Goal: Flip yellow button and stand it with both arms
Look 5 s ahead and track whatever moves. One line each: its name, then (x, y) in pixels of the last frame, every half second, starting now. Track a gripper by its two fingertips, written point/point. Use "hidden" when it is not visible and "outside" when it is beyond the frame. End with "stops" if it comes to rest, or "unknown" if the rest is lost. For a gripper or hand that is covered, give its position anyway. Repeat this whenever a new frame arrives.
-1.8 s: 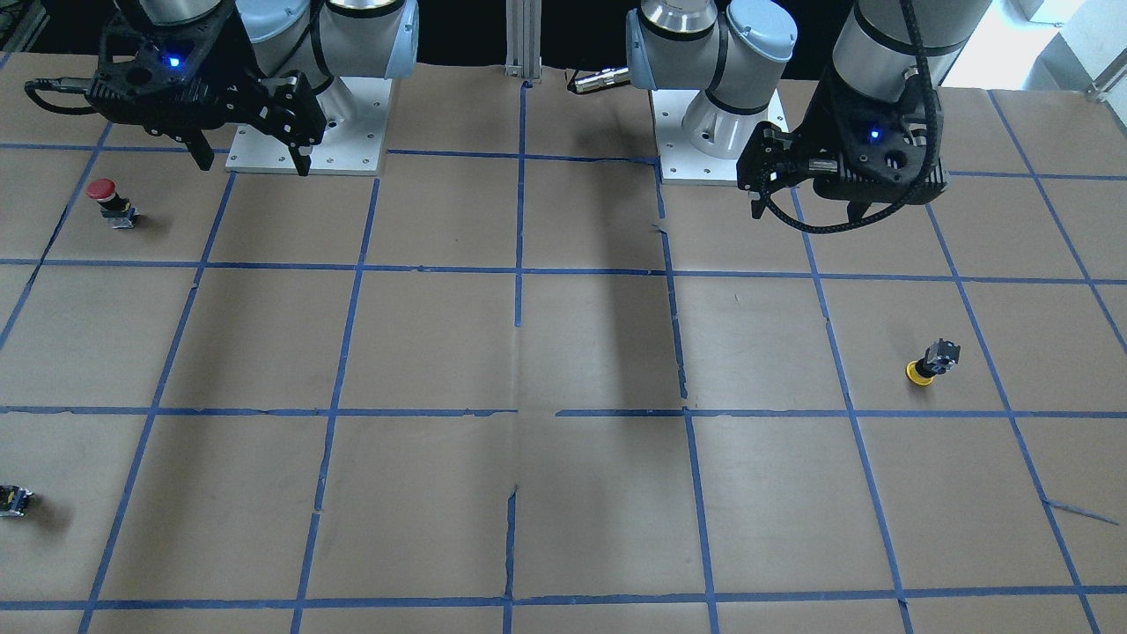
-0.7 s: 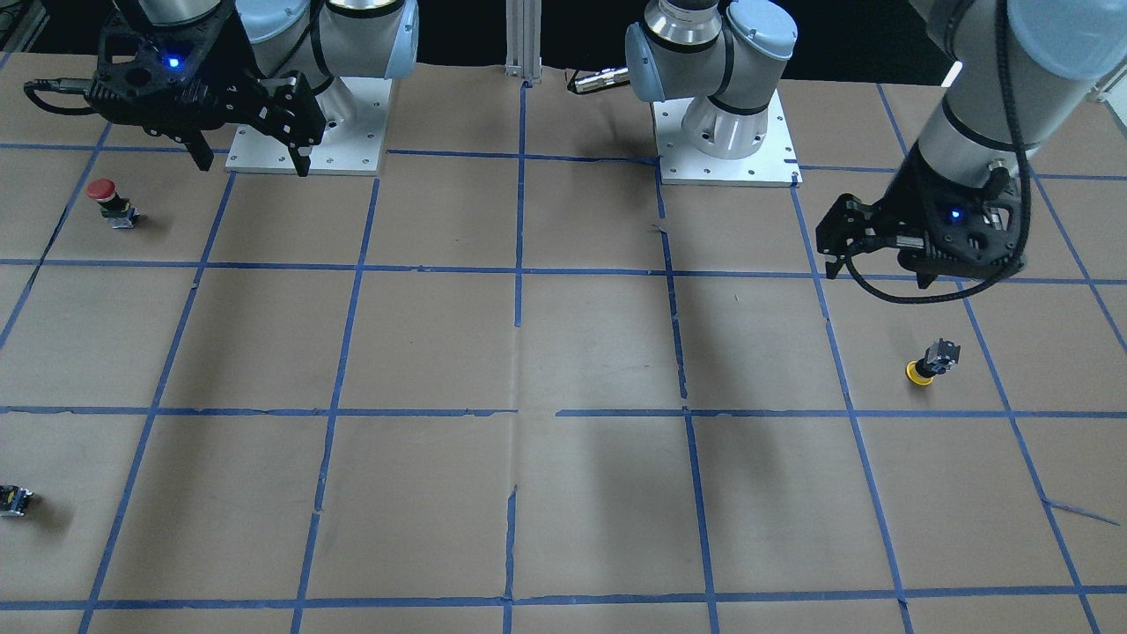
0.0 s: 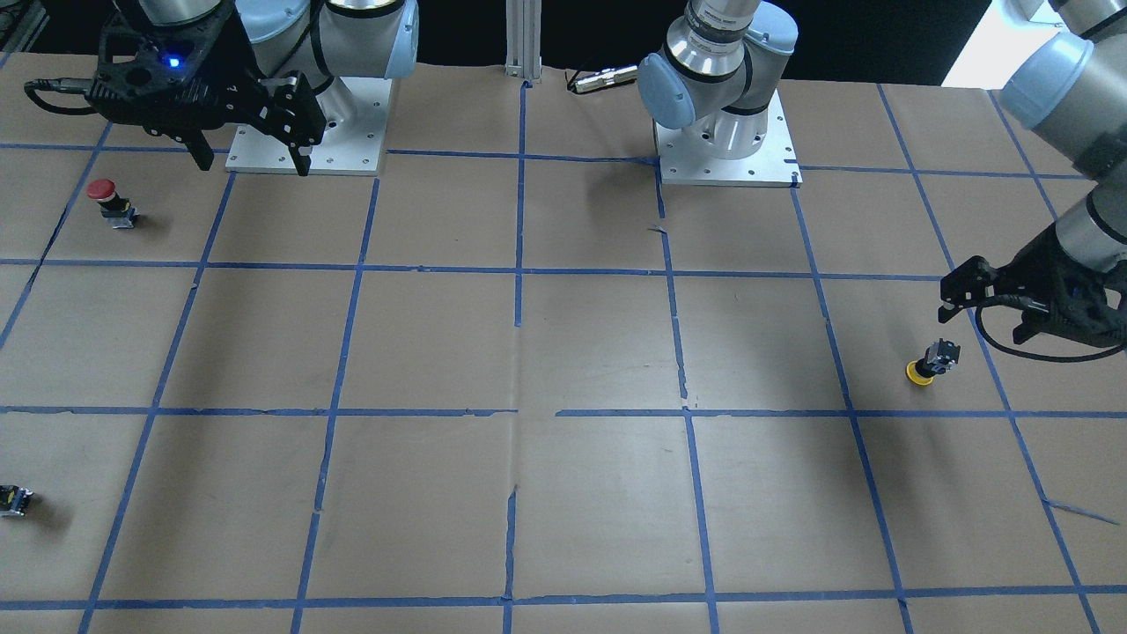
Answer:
yellow push button: (933, 363) (933, 363) (933, 363) (933, 363) (933, 363) (841, 356) (736, 347) (620, 315) (550, 258) (479, 201) (444, 162)
robot's left gripper: (1010, 338)/(941, 318) (982, 364)/(924, 337) (964, 373)/(910, 345) (957, 372)/(910, 347) (944, 365)/(923, 355) (924, 361)/(903, 350) (780, 358)/(760, 344) (623, 321)/(605, 305) (510, 251)/(495, 232) (468, 195)/(456, 171) (451, 168)/(442, 142)
robot's right gripper: (302, 170)/(213, 165) (301, 171)/(213, 166) (302, 171)/(213, 167) (302, 171)/(213, 166) (302, 171)/(214, 166) (302, 170)/(214, 165) (303, 170)/(214, 165) (302, 170)/(214, 165) (288, 172)/(199, 167) (210, 180)/(129, 175) (167, 162)/(139, 181)

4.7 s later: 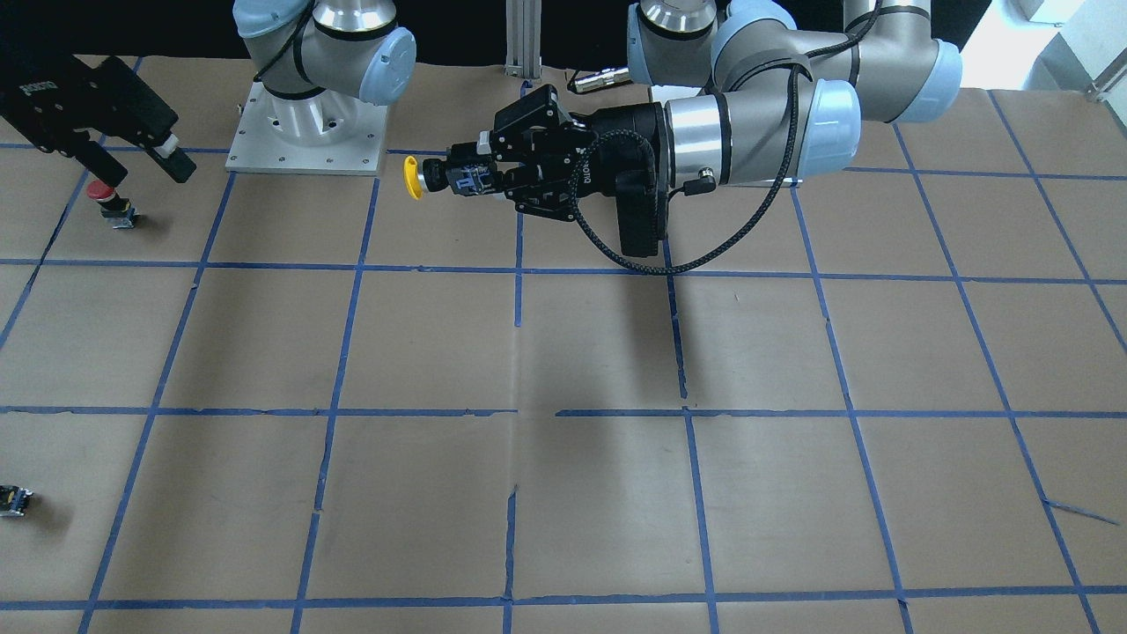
yellow push button: (449, 176) (441, 151) (433, 127) (428, 115) stops
robot's left gripper: (459, 184)/(449, 159) (448, 159)/(440, 133) (440, 131)/(433, 107) (438, 123)/(431, 99) stops
robot's right gripper: (188, 177)/(125, 181) (173, 150)/(167, 177) (277, 113)/(300, 141) (305, 117)/(332, 143) (381, 102)/(392, 129) (393, 82)/(402, 117) (391, 80)/(401, 119) (391, 84)/(401, 121) (391, 84)/(401, 122) (390, 79)/(401, 117) (401, 87)/(409, 112)

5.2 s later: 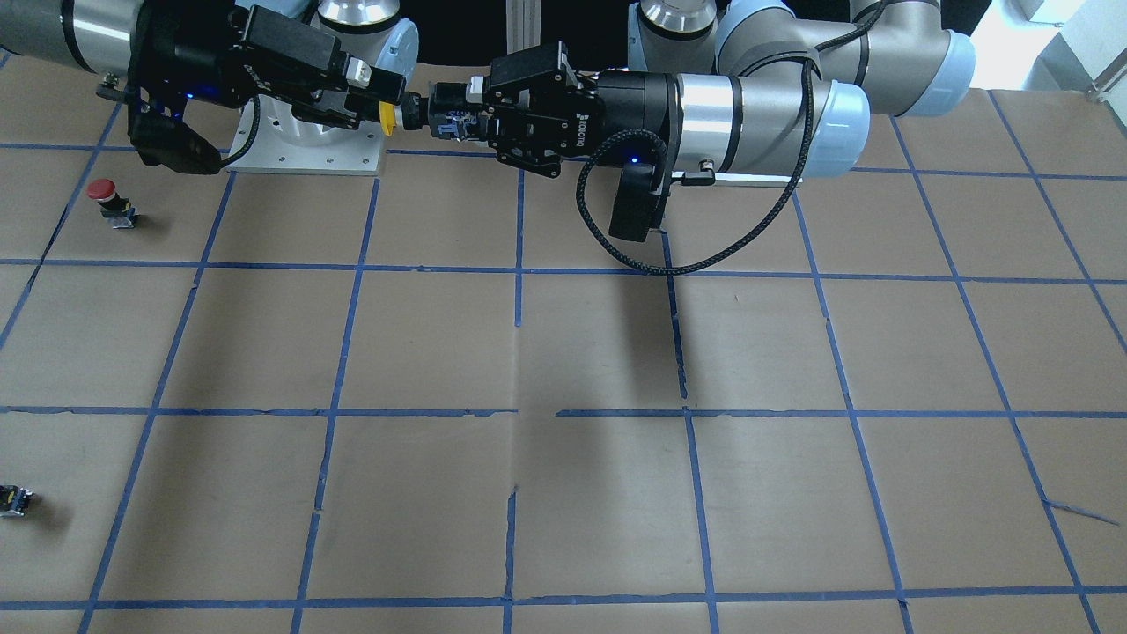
yellow push button: (428, 115) (429, 116) (429, 117) (424, 120) (355, 165) (245, 221) (149, 269) (115, 293) (82, 318) stops
robot's left gripper: (437, 123)/(431, 98) (437, 124)/(431, 99) (454, 137)/(440, 71) (505, 193)/(488, 132) (598, 288)/(561, 258) (710, 313)/(650, 315) (788, 252)/(712, 263) (814, 237)/(732, 236) stops
robot's right gripper: (401, 89)/(408, 112) (402, 93)/(408, 112) (400, 94)/(407, 112) (403, 104)/(401, 118) (371, 141)/(354, 147) (251, 219)/(225, 213) (126, 288)/(99, 275) (82, 334)/(54, 322) (85, 328)/(58, 316) (76, 322)/(49, 311) (78, 322)/(42, 307)

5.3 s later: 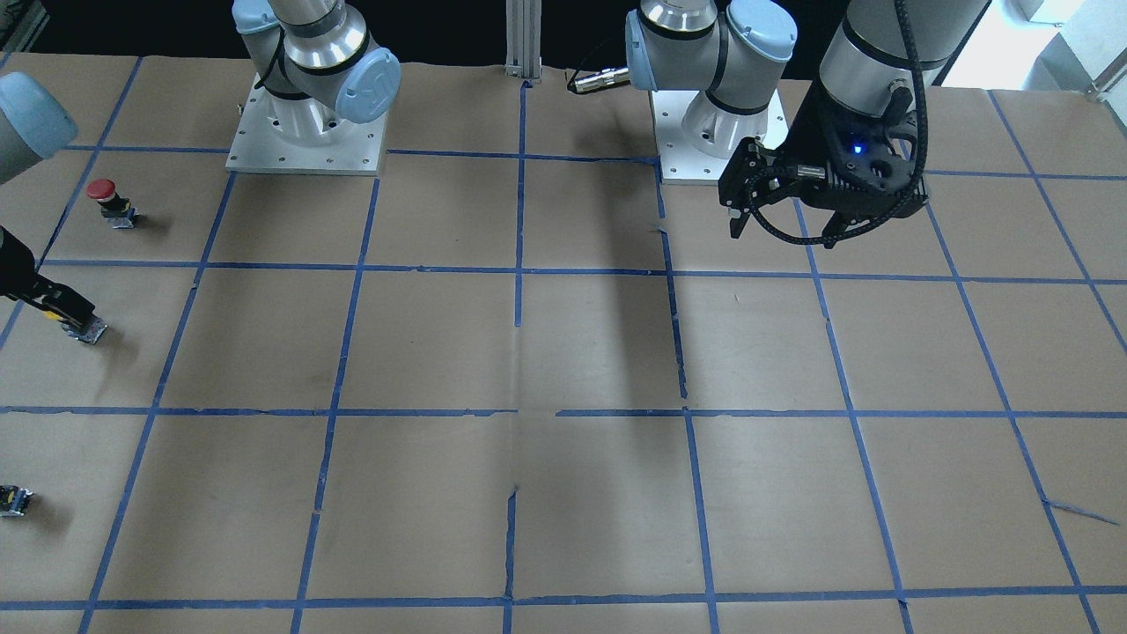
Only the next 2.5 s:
robot's left gripper: (821, 243)/(737, 234) (821, 243)/(737, 234) (821, 245)/(736, 236) (828, 235)/(745, 227) (833, 225)/(751, 222) (834, 224)/(751, 223)
robot's right gripper: (83, 321)/(25, 297) (63, 324)/outside (154, 275)/(61, 259) (320, 240)/(230, 230) (341, 237)/(250, 234) (341, 235)/(249, 232)

